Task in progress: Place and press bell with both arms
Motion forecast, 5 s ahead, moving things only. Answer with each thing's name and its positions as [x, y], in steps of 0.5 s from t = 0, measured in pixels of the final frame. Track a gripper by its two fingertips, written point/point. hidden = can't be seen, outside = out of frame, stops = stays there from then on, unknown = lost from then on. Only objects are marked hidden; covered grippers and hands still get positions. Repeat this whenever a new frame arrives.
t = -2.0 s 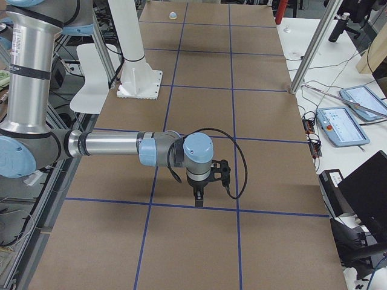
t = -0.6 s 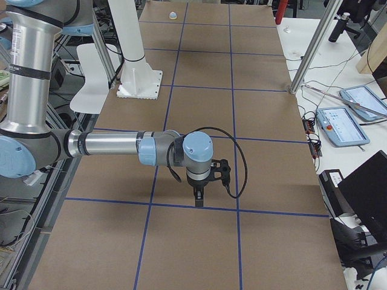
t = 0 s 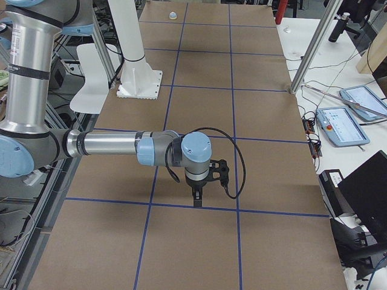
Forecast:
robot's left gripper: outside outside outside/[190, 2] [174, 7]/[184, 11] [171, 11]/[180, 13] [170, 12]/[180, 14] [170, 11]/[180, 13] [171, 12]/[180, 14] stops

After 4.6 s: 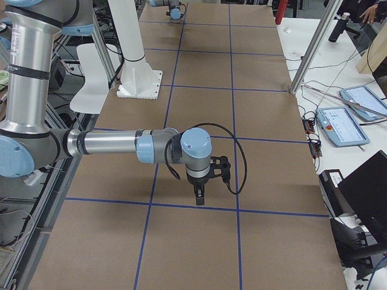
small blue and white bell: hidden hidden hidden hidden hidden hidden [209, 26] [216, 37] [226, 53] [231, 65] [231, 74]
robot's left gripper: [170, 15]/[179, 16] [169, 15]/[178, 16] [170, 15]/[176, 16] [168, 9]/[175, 10] [168, 8]/[175, 11] [181, 20]/[187, 24] [200, 23]/[206, 28] [217, 29]/[220, 35] [229, 49]/[230, 54] [235, 68]/[235, 73] [236, 76]/[235, 82]
robot's right gripper: [198, 179]/[200, 201] [198, 180]/[200, 201] [198, 180]/[199, 202] [197, 181]/[198, 203] [196, 182]/[197, 204] [196, 183]/[196, 205] stops

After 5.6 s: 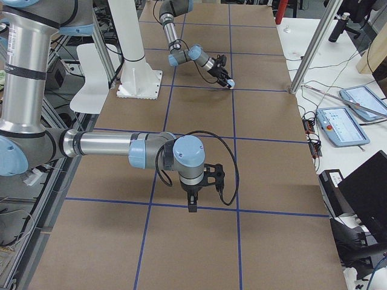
robot's left gripper: [232, 81]/[231, 87] [231, 82]/[230, 88] [230, 80]/[229, 88] [239, 72]/[238, 80] [249, 58]/[249, 66] [247, 44]/[246, 51] [238, 28]/[237, 35] [231, 12]/[229, 20] [227, 8]/[225, 15] stops
robot's right gripper: [194, 185]/[194, 207] [193, 185]/[193, 207] [194, 184]/[194, 207] [200, 177]/[202, 199] [211, 162]/[214, 183] [233, 118]/[235, 135] [233, 87]/[234, 100] [230, 75]/[229, 85] [227, 76]/[227, 78] [226, 78]/[226, 78] [226, 80]/[226, 80]

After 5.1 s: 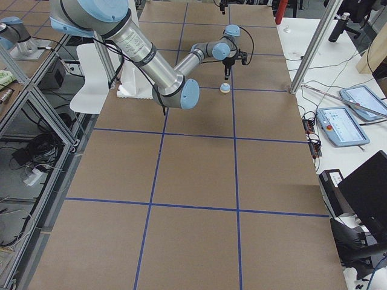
robot's left gripper: [227, 8]/[224, 15] [227, 8]/[224, 15] [227, 8]/[224, 15] [227, 8]/[224, 15] [227, 8]/[224, 15] [225, 6]/[223, 13] outside outside stops
robot's right gripper: [226, 80]/[226, 80] [228, 82]/[228, 82] [227, 84]/[227, 84] [226, 84]/[226, 84] [228, 77]/[228, 77] [229, 70]/[229, 75] [227, 89]/[230, 100] [225, 126]/[230, 141] [220, 148]/[224, 166] [208, 170]/[209, 190] [207, 177]/[207, 198]

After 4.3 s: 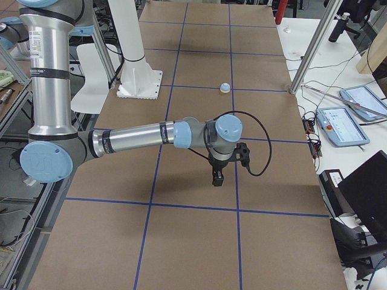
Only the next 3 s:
robot's right gripper: [213, 162]/[215, 182] [206, 175]/[207, 196] [207, 178]/[207, 199] stops

